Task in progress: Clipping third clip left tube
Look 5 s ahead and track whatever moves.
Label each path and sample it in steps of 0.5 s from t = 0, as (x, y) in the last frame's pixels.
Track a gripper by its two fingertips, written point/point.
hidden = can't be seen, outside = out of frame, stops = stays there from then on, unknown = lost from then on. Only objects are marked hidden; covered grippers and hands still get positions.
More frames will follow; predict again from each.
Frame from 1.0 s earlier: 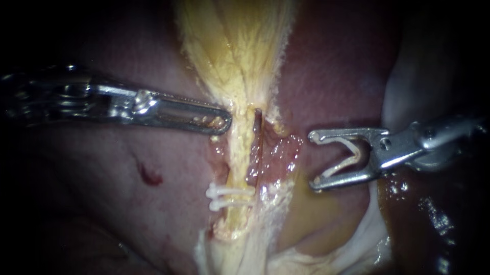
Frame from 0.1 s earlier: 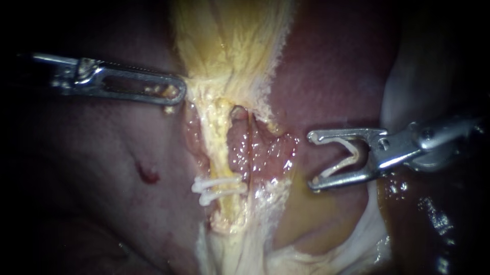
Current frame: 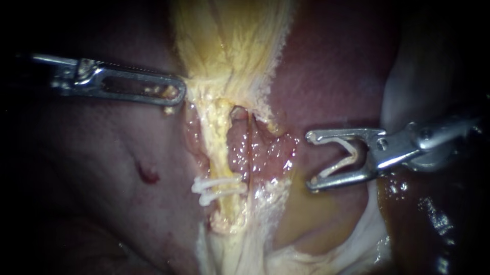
white polymer surgical clip: (334, 160) (293, 168) (266, 173) (258, 171) (249, 170) (237, 173) (225, 176) (222, 168) (219, 160) (216, 151) (215, 148)
left gripper: (185, 88)/(184, 92) (192, 98)/(191, 102) stops
right gripper: (307, 136)/(309, 186) (270, 148)/(267, 194) (245, 153)/(240, 197) (238, 152)/(232, 196) (230, 152)/(225, 194) (219, 155)/(214, 199) (205, 158)/(202, 204) (198, 151)/(199, 193) (191, 144)/(196, 183) (186, 136)/(190, 172) (186, 133)/(185, 166)

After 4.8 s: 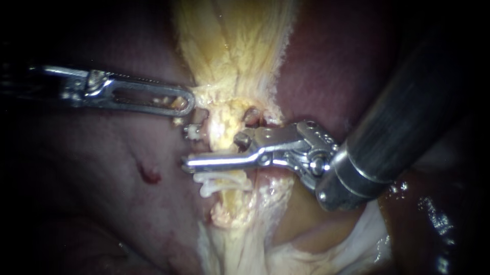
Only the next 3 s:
white polymer surgical clip: (214, 146) (216, 150) (218, 155) (216, 160) (213, 163) (211, 164) (210, 165)
right gripper: (185, 131)/(184, 164) (188, 135)/(188, 169) (190, 140)/(191, 173) (188, 146)/(190, 180) (184, 153)/(186, 181) (182, 158)/(183, 173) (181, 161)/(181, 169)

